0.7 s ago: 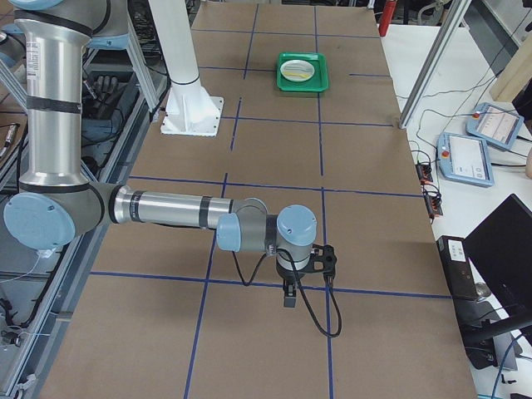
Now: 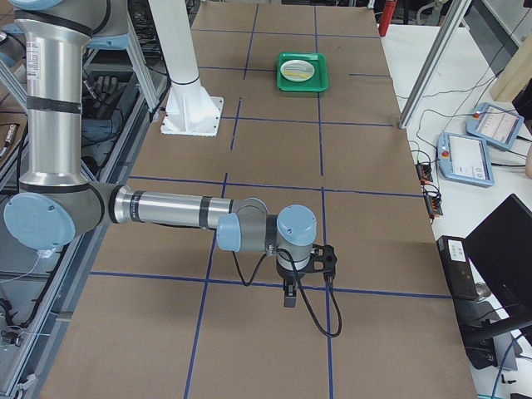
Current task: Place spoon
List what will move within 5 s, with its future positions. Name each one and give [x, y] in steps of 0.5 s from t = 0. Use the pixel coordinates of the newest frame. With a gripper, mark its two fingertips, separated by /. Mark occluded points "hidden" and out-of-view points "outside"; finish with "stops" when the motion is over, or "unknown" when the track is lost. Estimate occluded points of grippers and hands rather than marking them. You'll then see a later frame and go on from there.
yellow plastic spoon: [297, 74] [297, 74] [297, 74] [297, 74] [297, 74] [297, 74] [297, 74] [297, 74] [297, 73] [300, 70] [306, 68]
right gripper: outside outside [304, 50]/[304, 47] [303, 61]/[303, 58] [299, 70]/[299, 67] [296, 74]/[296, 71] [295, 76]/[295, 73] [295, 76]/[295, 73] [295, 75]/[295, 73] [299, 72]/[299, 70] [304, 69]/[304, 68]

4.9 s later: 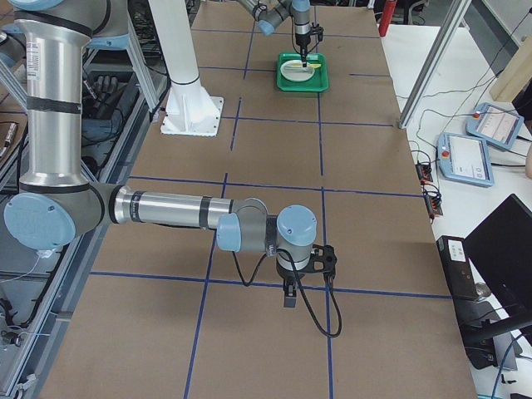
yellow plastic spoon: [306, 66] [305, 73] [303, 81] [303, 85] stops
right gripper: [304, 67]/[304, 66] [303, 74]/[303, 72] [302, 81]/[302, 79] [303, 79]/[303, 77] [309, 64]/[309, 62] [313, 56]/[313, 53] outside outside outside outside outside

